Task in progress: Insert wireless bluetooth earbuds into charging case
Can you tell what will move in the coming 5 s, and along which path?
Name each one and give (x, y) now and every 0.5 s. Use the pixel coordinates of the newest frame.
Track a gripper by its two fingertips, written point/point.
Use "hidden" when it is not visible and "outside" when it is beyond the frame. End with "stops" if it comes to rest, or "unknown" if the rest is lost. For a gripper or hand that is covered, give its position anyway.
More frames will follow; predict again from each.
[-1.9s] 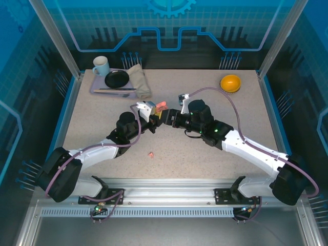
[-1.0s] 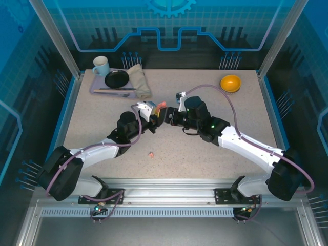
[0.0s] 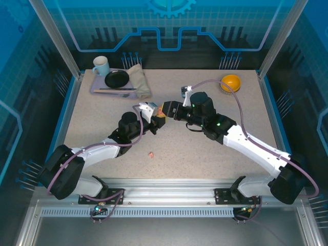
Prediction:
pink charging case: (162, 109) (163, 108) (163, 108) (163, 109) (164, 110) (165, 111) (165, 112) (165, 113) (165, 112) (152, 105) (140, 98)
robot's left gripper: (164, 111)/(167, 113) (164, 110)/(167, 113) (165, 111)/(168, 113) (165, 111)/(168, 113) (166, 111)/(168, 114) (166, 113)/(169, 116) (167, 114)/(169, 117) (166, 114)/(169, 117) (166, 113)/(168, 116) (151, 103)/(154, 105) (135, 95)/(139, 97)
robot's right gripper: (164, 103)/(170, 105) (167, 110)/(173, 113) (166, 108)/(169, 110) (164, 106)/(167, 107) (165, 108)/(168, 109) (166, 112)/(169, 112) (164, 109)/(167, 110) (165, 112)/(169, 112) (169, 106)/(177, 107) (176, 130)/(187, 131) (153, 151)/(164, 147)

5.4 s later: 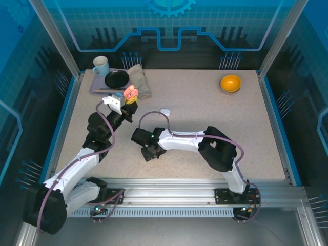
pink charging case: (131, 93) (130, 93) (130, 94) (133, 94) (136, 95) (148, 99) (160, 99) (164, 96) (165, 95) stops
pink earbud: hidden hidden hidden hidden hidden hidden (173, 85) (173, 84) (170, 87) (167, 89) (168, 89)
robot's left gripper: (131, 94)/(135, 95) (131, 94)/(134, 96) (131, 95)/(134, 96) (131, 95)/(135, 97) (135, 96)/(138, 98) (149, 100)/(152, 102) (163, 102)/(165, 104) (166, 98)/(168, 101) (167, 96)/(169, 99) stops
robot's right gripper: (149, 154)/(157, 150) (147, 154)/(156, 150) (148, 153)/(154, 150) (151, 153)/(155, 151) (165, 142)/(169, 141) (182, 103)/(188, 103) (173, 87)/(178, 85) (172, 83)/(177, 80) (170, 85)/(174, 83) (170, 86)/(173, 84) (170, 88)/(173, 86)

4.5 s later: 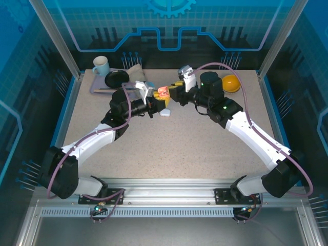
pink charging case: (165, 92) (165, 92) (166, 92) (166, 91) (166, 92) (170, 94) (173, 96) (176, 100) (194, 111) (195, 118) (192, 124)
pink earbud: (167, 89) (168, 89) (168, 90) (169, 91) hidden (173, 95) (176, 97) hidden hidden hidden hidden
robot's left gripper: (167, 94)/(169, 97) (168, 95)/(170, 97) (168, 94)/(170, 96) (168, 93)/(170, 96) (168, 93)/(170, 96) (171, 96)/(173, 99) (174, 97)/(176, 100) (177, 100)/(179, 102) (196, 112)/(198, 113) (196, 125)/(199, 124) (182, 124)/(198, 123)
robot's right gripper: (170, 86)/(173, 84) (170, 88)/(173, 86) (168, 90)/(174, 86) (168, 89)/(178, 84) (172, 82)/(182, 78) (172, 63)/(182, 62) (168, 88)/(176, 87) (185, 92)/(194, 93) (212, 109)/(221, 114) (215, 112)/(224, 117) (217, 110)/(230, 118)

